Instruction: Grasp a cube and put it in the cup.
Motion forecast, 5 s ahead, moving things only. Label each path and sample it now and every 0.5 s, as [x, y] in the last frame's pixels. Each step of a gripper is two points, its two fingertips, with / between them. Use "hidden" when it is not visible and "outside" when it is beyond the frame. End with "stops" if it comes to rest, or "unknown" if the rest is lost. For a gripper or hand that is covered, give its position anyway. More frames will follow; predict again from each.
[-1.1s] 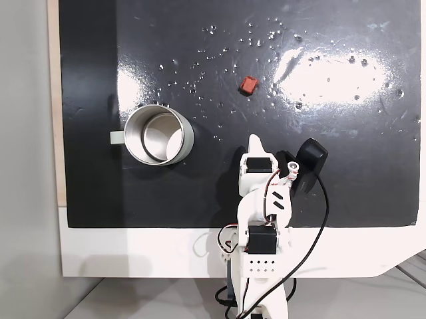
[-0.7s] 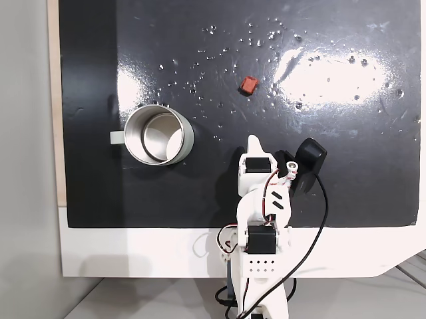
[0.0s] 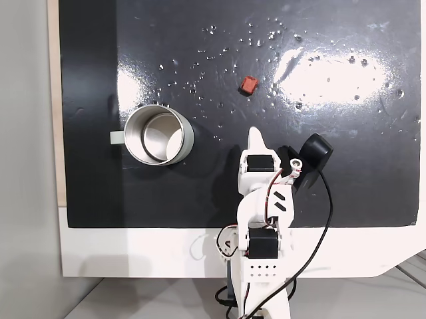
gripper: [257, 129]/[257, 129] [256, 99]/[256, 99] [254, 79]/[254, 79] [252, 80]/[252, 80] [257, 82]/[257, 82] [251, 87]/[259, 72] [250, 89]/[260, 67] [252, 91]/[262, 69] [251, 91]/[261, 70] [250, 89]/[256, 77] [251, 84]/[255, 75]

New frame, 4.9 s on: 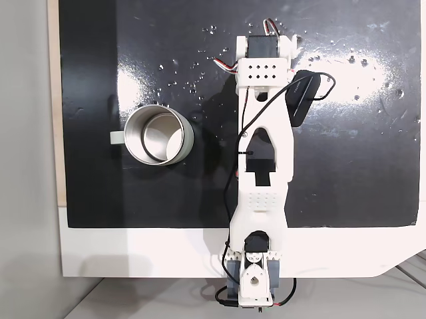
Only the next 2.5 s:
gripper: [250, 89]/[254, 80] [253, 71]/[258, 60] [250, 72]/[254, 60] [183, 97]/[180, 85] [178, 130]/[173, 120] [170, 139]/[165, 129]

